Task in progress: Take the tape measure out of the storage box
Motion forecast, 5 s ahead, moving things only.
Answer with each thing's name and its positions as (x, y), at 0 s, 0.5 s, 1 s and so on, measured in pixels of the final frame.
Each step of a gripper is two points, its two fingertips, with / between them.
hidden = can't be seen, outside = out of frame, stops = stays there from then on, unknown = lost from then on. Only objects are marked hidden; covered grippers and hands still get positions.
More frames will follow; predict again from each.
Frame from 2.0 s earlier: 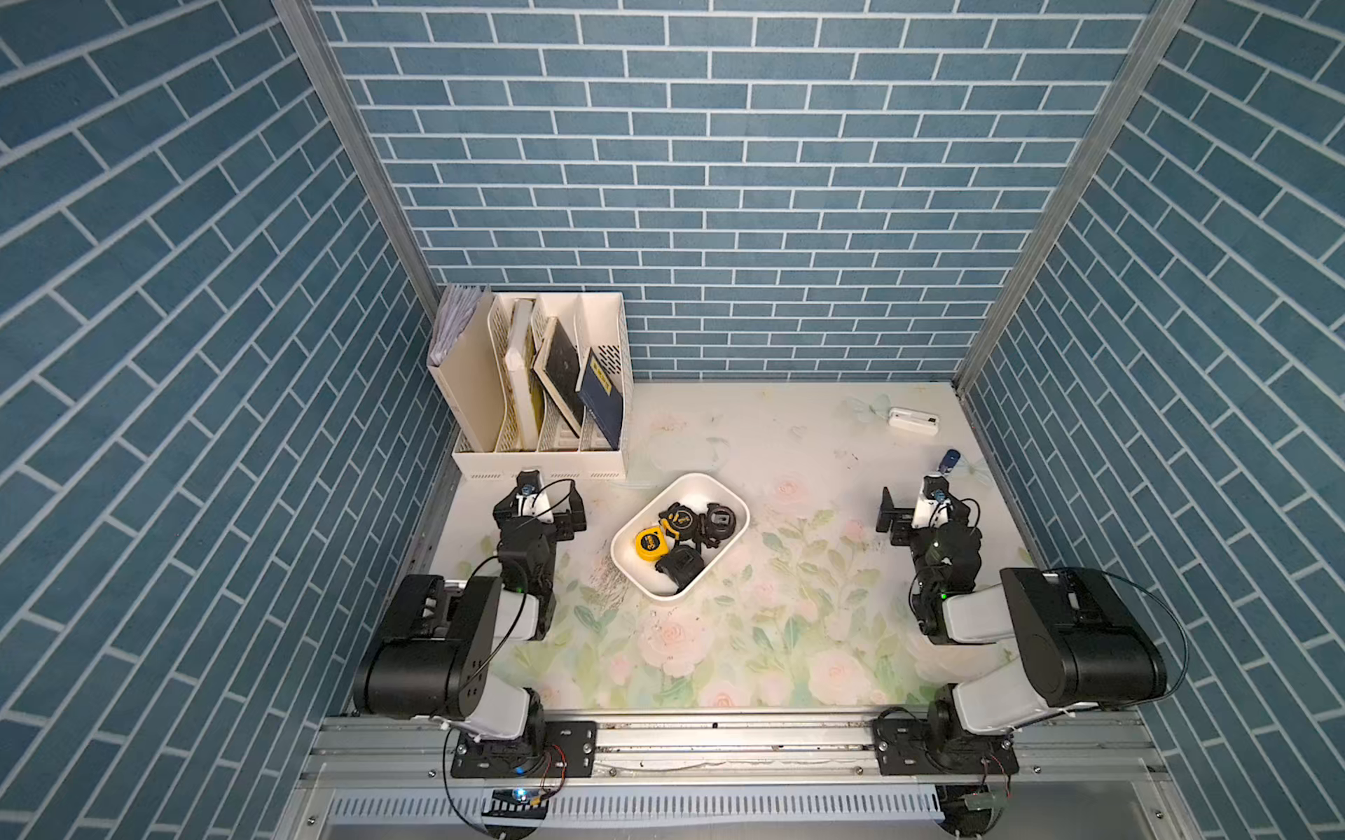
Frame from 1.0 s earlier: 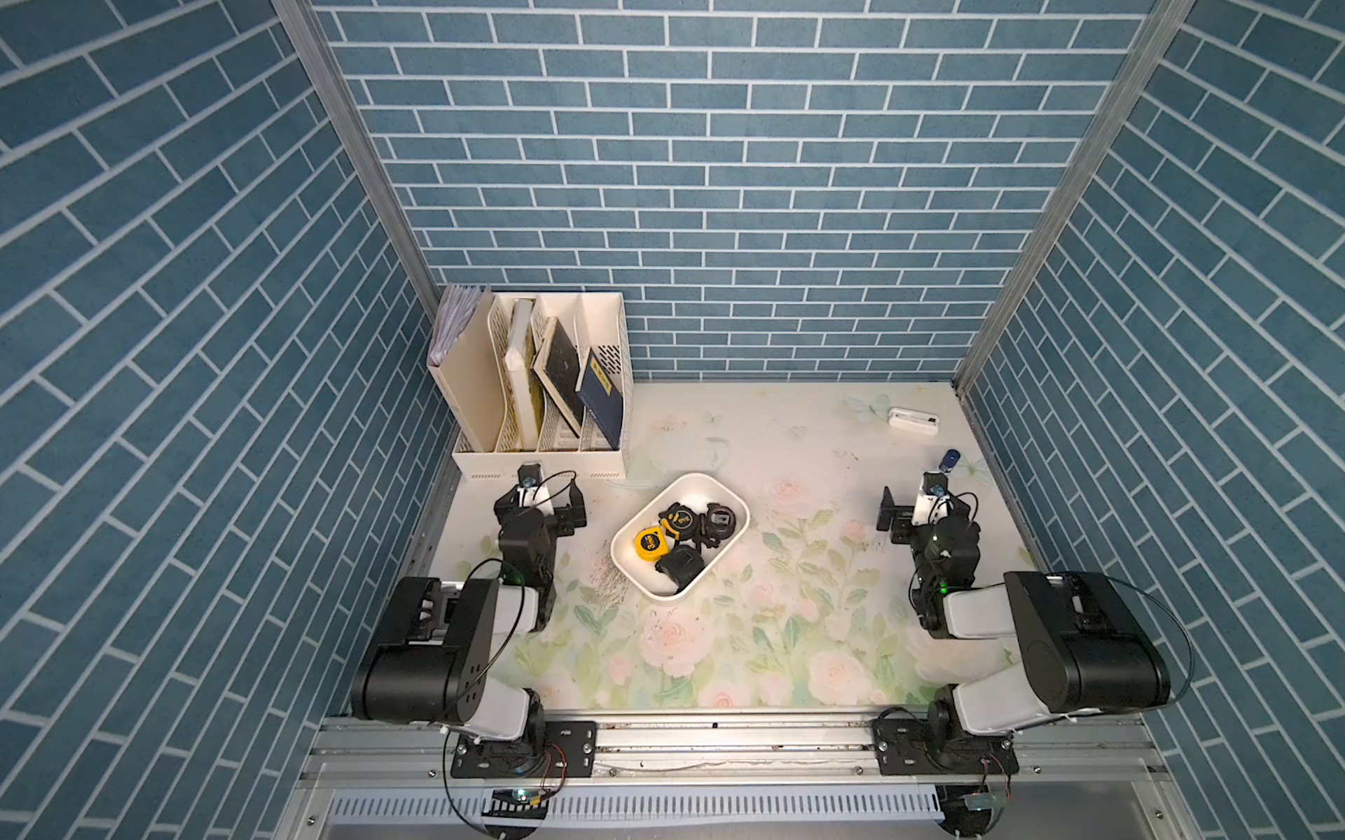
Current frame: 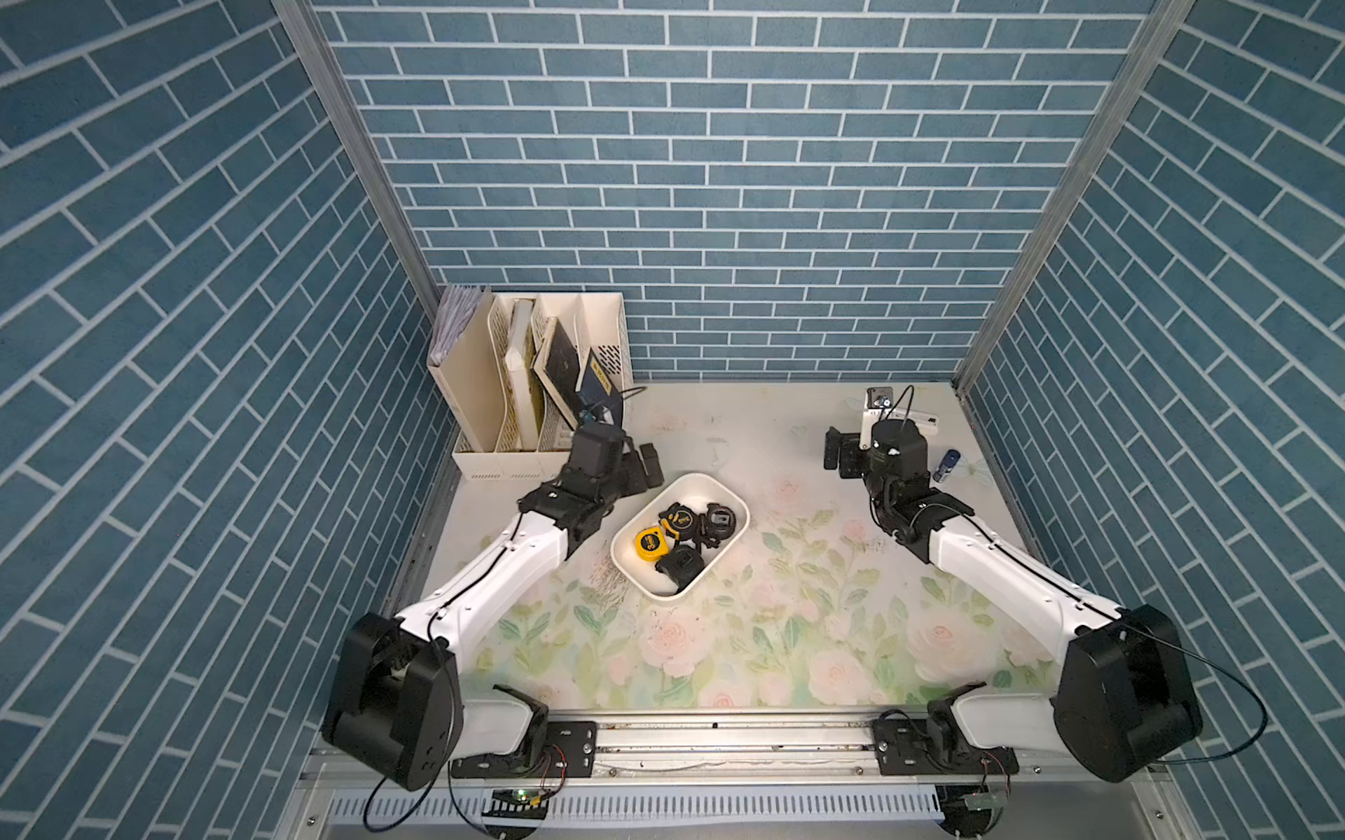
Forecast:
yellow tape measure: (652, 544) (652, 544) hidden (652, 544) (652, 544) (652, 544) (652, 544) hidden hidden (696, 473) (718, 464)
robot's left gripper: (606, 468)/(656, 455) (635, 532)/(684, 510) (634, 551)/(683, 530) (627, 552)/(674, 536) (624, 550)/(669, 537) (631, 553)/(667, 544) (635, 550)/(664, 543) (640, 519)/(670, 509) (663, 501)/(691, 486) (691, 480)/(714, 461) (708, 469)/(728, 447)
robot's right gripper: (835, 429)/(891, 427) (850, 443)/(908, 445) (841, 446)/(899, 447) (844, 451)/(901, 452) (844, 453)/(901, 454) (845, 454)/(902, 455) (846, 453)/(902, 455) (833, 452)/(885, 453) (801, 468)/(833, 465) (751, 474)/(779, 464) (728, 477)/(752, 462)

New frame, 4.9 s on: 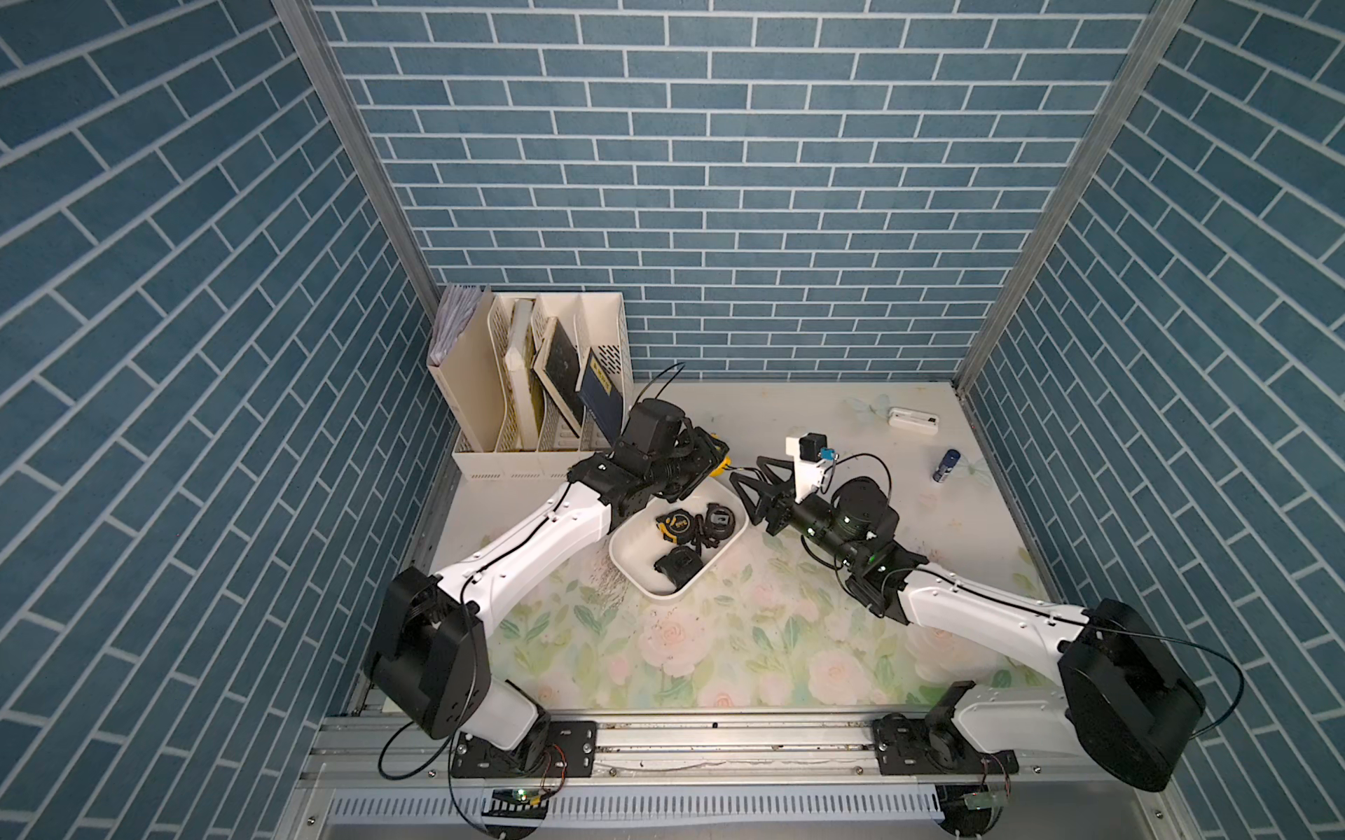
yellow tape measure: (717, 464) (723, 464) (727, 462) (730, 457) (730, 453) (743, 450) (853, 458) (893, 502) (885, 508) stops
robot's left gripper: (706, 469)/(727, 448) (713, 471)/(732, 449) (717, 475)/(737, 453) (723, 472)/(742, 450) (720, 467)/(739, 445) (713, 467)/(740, 437) (680, 469)/(712, 443) (665, 484)/(700, 463) (662, 490)/(697, 470) (662, 496)/(697, 477) (658, 499)/(693, 481)
robot's right gripper: (731, 476)/(756, 461) (716, 484)/(739, 470) (712, 470)/(734, 458) (716, 463)/(731, 455) (717, 454)/(727, 450) (724, 453)/(735, 449) (845, 458)/(857, 461) (887, 498)/(894, 505) (884, 504)/(886, 512) (881, 500)/(883, 509) (877, 514)/(879, 524)

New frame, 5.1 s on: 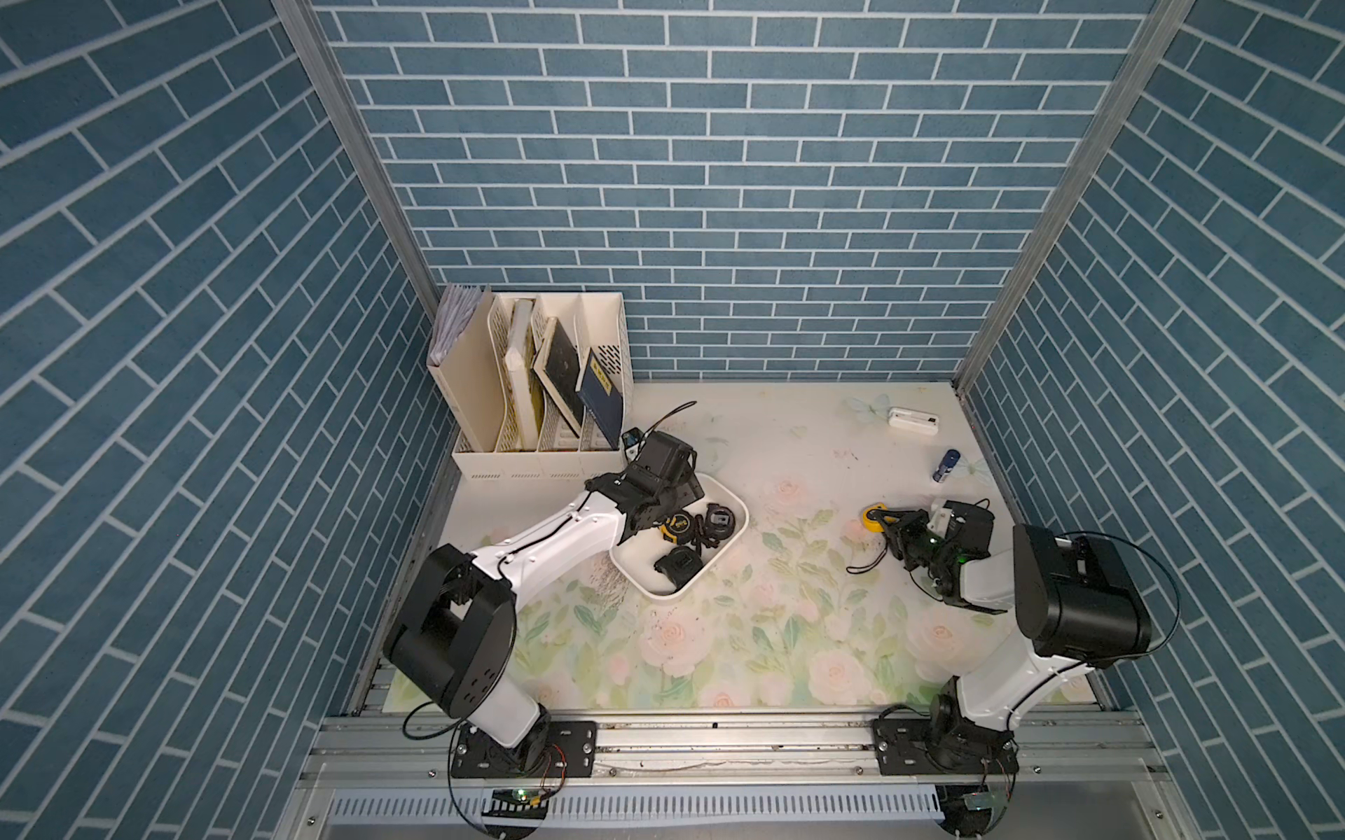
black and yellow tape measure: (677, 525) (677, 525) (677, 525) (677, 525) (677, 525) (677, 525) hidden hidden (725, 460) stops
robot's left gripper: (657, 499)/(692, 481) (656, 501)/(691, 483) (654, 507)/(690, 489) (654, 519)/(690, 502) (657, 530)/(696, 512) (660, 535)/(696, 519) (662, 531)/(692, 518) (670, 487)/(701, 469) (706, 470)/(732, 448) stops
robot's right gripper: (877, 513)/(879, 523) (876, 491)/(885, 523) (887, 501)/(904, 538) (911, 479)/(942, 513) (909, 481)/(941, 515) (908, 484)/(940, 517) (903, 486)/(934, 518) (834, 481)/(862, 492) (758, 488)/(779, 483) (722, 471)/(742, 464) (709, 462)/(725, 457)

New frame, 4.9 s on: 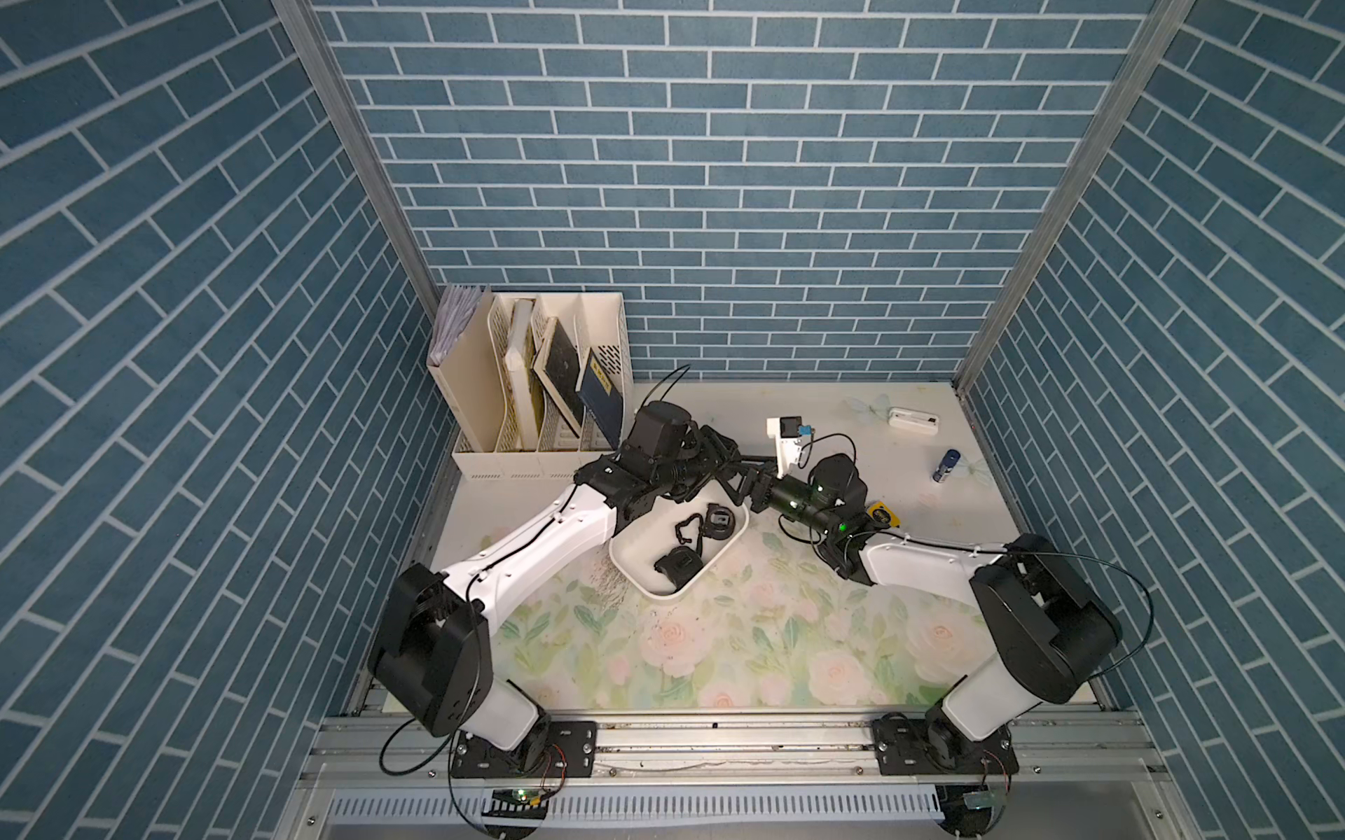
black and yellow tape measure: (725, 458) (727, 458) (755, 471) (825, 511) (845, 530) (851, 539) (854, 544) stops
robot's left gripper: (713, 470)/(736, 446) (714, 470)/(737, 446) (696, 457)/(730, 423) (676, 472)/(718, 448) (667, 487)/(712, 468) (667, 487)/(712, 468) (667, 487)/(712, 469) (667, 508)/(714, 493) (677, 510)/(725, 500) (657, 530)/(708, 525) (648, 561)/(700, 555)
robot's right gripper: (710, 464)/(728, 459) (708, 456)/(718, 453) (746, 463)/(758, 463) (824, 498)/(837, 506) (840, 531)/(851, 543) (838, 528)/(853, 545) (843, 525)/(867, 551) (862, 514)/(891, 542) (868, 499)/(900, 524) stops

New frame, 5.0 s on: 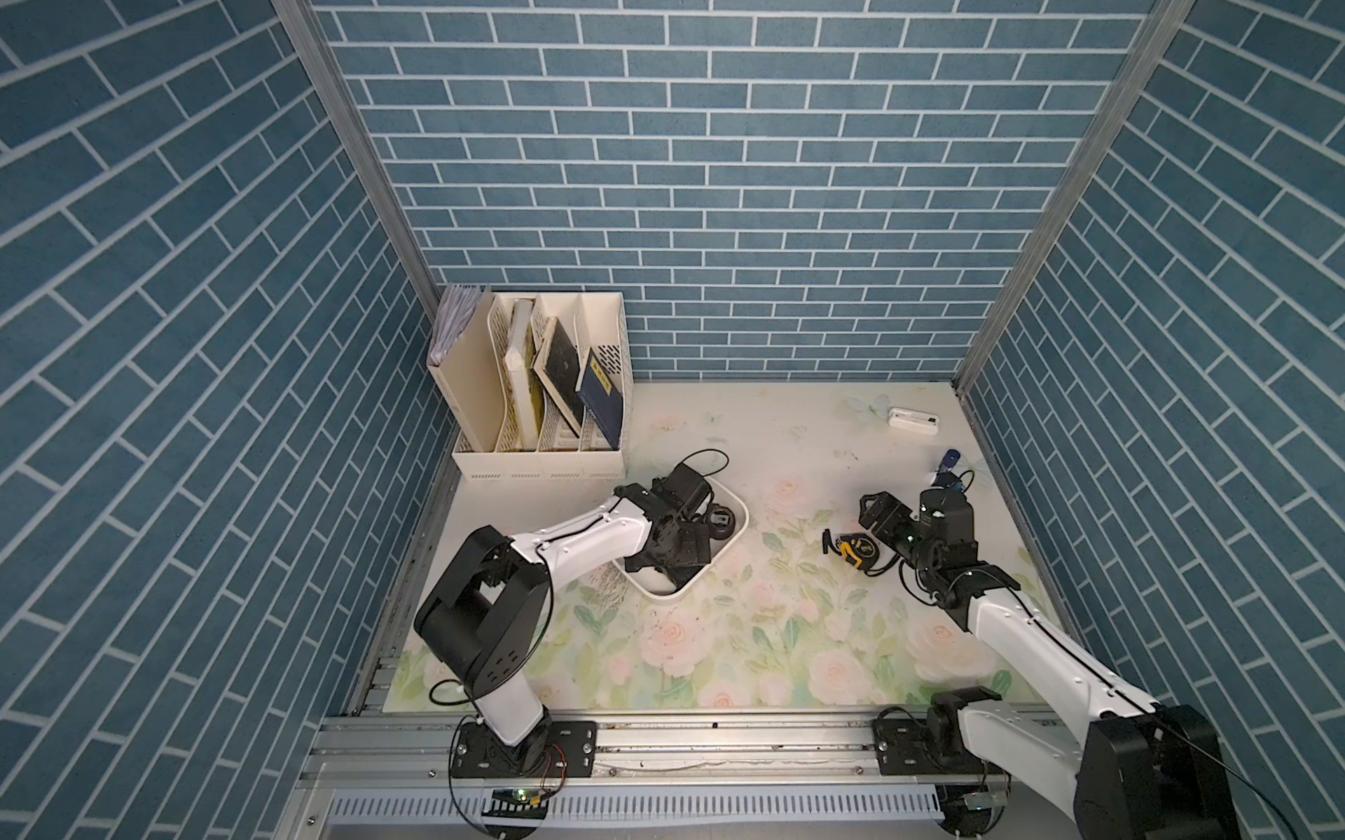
black tape measure: (681, 563) (681, 563) (681, 563) (681, 563) (681, 563) (681, 563) (681, 563) (680, 562) (677, 549) (691, 492) (753, 450)
robot's left gripper: (648, 561)/(700, 555) (652, 564)/(703, 559) (658, 560)/(701, 557) (661, 547)/(699, 543) (655, 544)/(698, 540) (658, 553)/(707, 541) (661, 566)/(709, 547) (664, 577)/(702, 561) (664, 573)/(698, 559) (676, 499)/(711, 482) (748, 459)/(778, 448)
robot's right gripper: (863, 499)/(897, 524) (862, 497)/(896, 522) (862, 496)/(896, 521) (863, 496)/(897, 521) (864, 496)/(897, 521) (861, 497)/(895, 522) (865, 497)/(898, 524) (871, 497)/(902, 524) (870, 497)/(901, 524) (854, 489)/(882, 510) (833, 491)/(857, 495)

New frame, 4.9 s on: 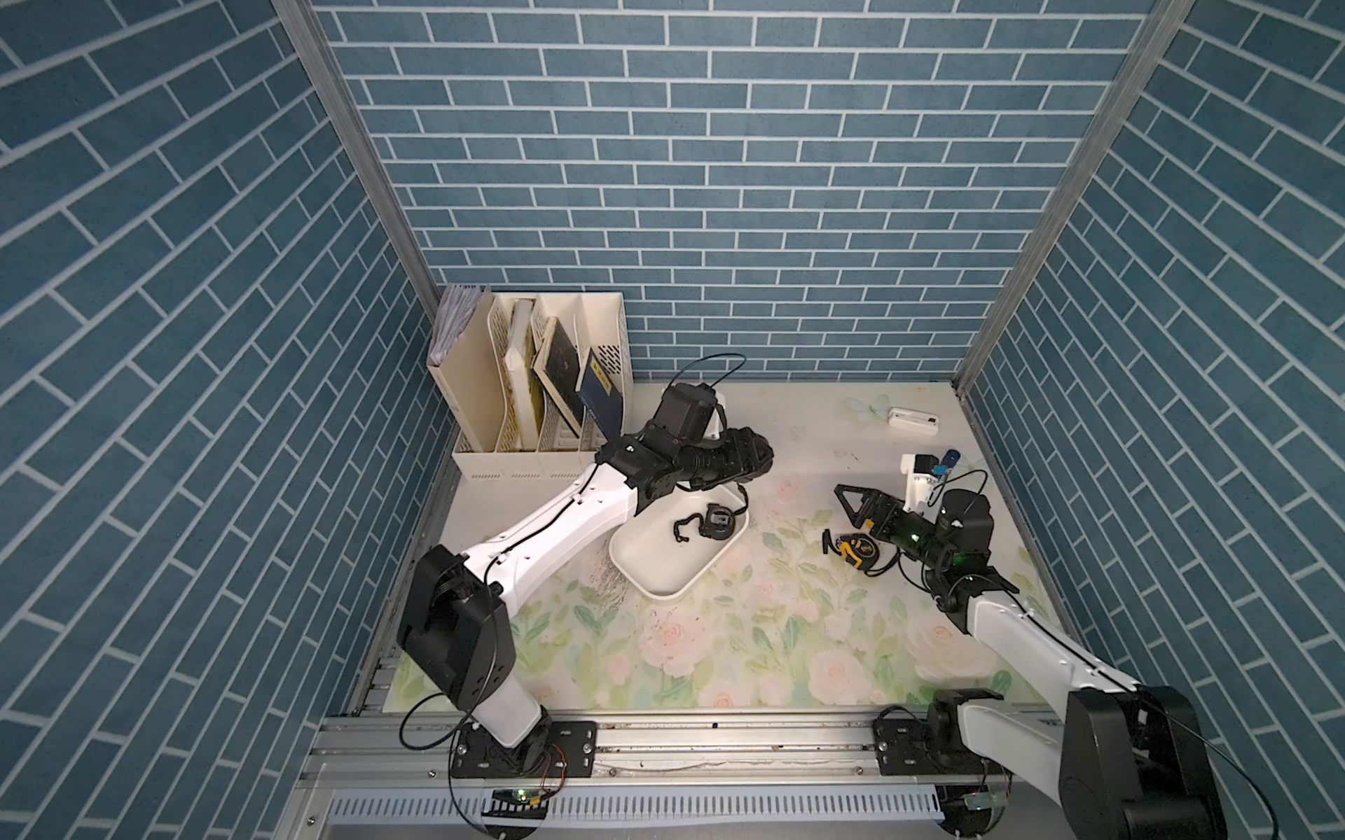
black tape measure: (750, 454) (763, 437) (772, 451) (782, 461) (787, 463) (785, 464) (784, 462) (795, 462) (815, 461) (824, 463) (823, 471)
robot's left gripper: (739, 465)/(771, 453) (756, 447)/(781, 435) (766, 458)/(789, 442) (779, 476)/(801, 456) (785, 480)/(805, 458) (785, 478)/(803, 456) (783, 477)/(800, 455) (781, 481)/(806, 451) (699, 443)/(737, 414) (672, 441)/(714, 414) (668, 445)/(710, 418)
robot's right gripper: (837, 488)/(861, 497) (813, 503)/(840, 492) (777, 500)/(809, 485) (768, 482)/(803, 466) (769, 475)/(800, 463) (773, 461)/(794, 455) (772, 460)/(793, 453) (777, 462)/(799, 456) (801, 450)/(827, 446) (816, 461)/(836, 455) (837, 473)/(856, 468)

